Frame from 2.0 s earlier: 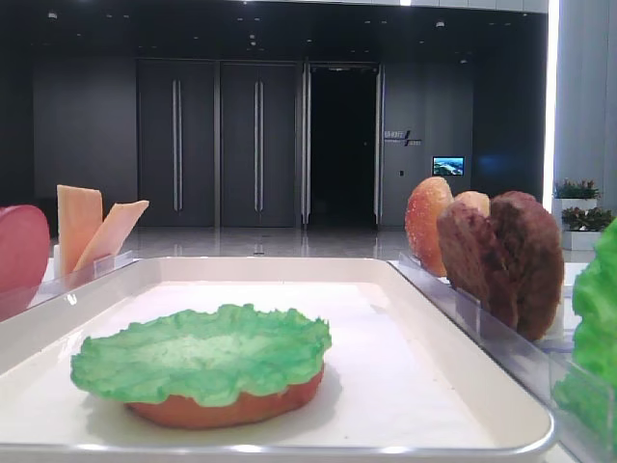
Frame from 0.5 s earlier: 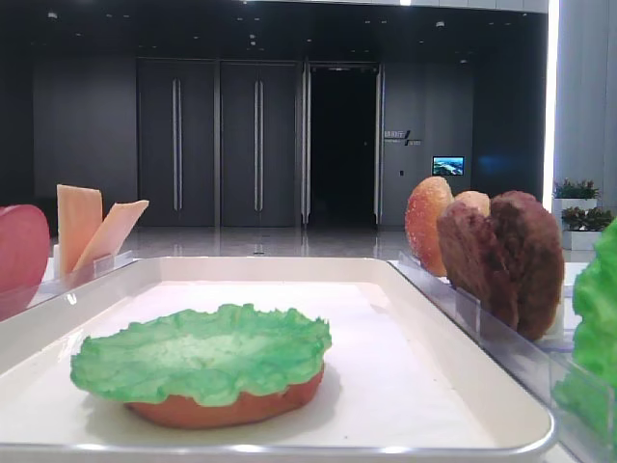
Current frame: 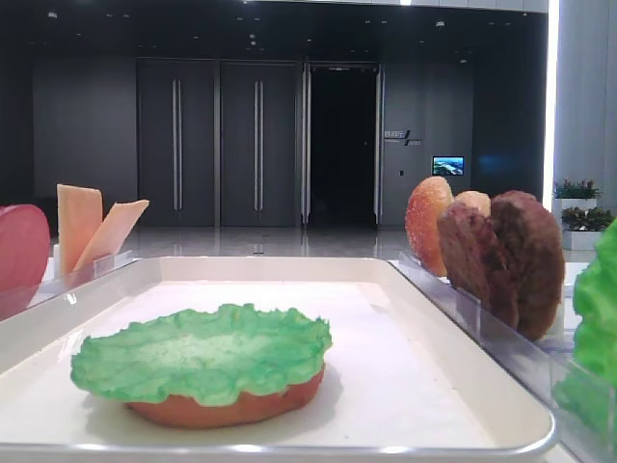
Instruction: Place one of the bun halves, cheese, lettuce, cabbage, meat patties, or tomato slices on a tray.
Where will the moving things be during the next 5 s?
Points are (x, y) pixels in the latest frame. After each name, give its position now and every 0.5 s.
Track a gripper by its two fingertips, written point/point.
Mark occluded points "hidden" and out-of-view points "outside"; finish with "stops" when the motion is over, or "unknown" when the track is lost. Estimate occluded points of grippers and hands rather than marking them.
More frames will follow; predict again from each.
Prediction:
robot's left gripper: outside outside outside outside outside outside/(57, 106) outside/(90, 160) outside/(101, 198) outside/(98, 235) outside/(90, 254) outside/(60, 253)

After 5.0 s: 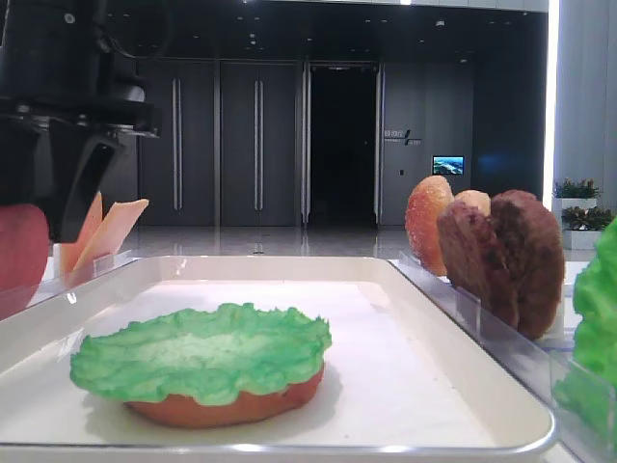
red tomato slice: (15, 263) (20, 262) (19, 260) (22, 248) (28, 210) (31, 158) (38, 96) (77, 79) (132, 104) (178, 174) (232, 218)
robot's left gripper: outside/(56, 252) (11, 245)/(33, 248) (14, 244)/(25, 246) (21, 222)/(32, 223) (26, 169)/(37, 170) (10, 127)/(21, 127) (12, 40)/(23, 38) outside (110, 57)/(122, 52) (164, 121)/(176, 113) (218, 176)/(230, 168)

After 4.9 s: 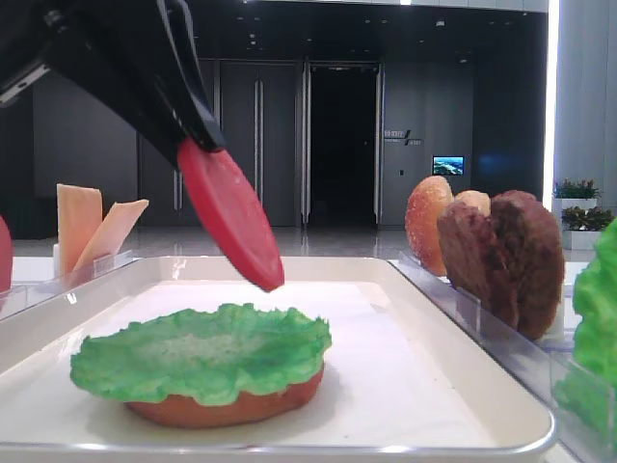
red tomato slice: (230, 214) (240, 243) (246, 264) (244, 274) (242, 284) (226, 317) (215, 339) stops
robot's left gripper: (217, 168)/(229, 160) (228, 198)/(240, 190) (252, 222)/(264, 214) (249, 234)/(261, 226) (207, 259)/(255, 230) (142, 227)/(230, 181) (4, 167)/(98, 136) outside outside outside outside

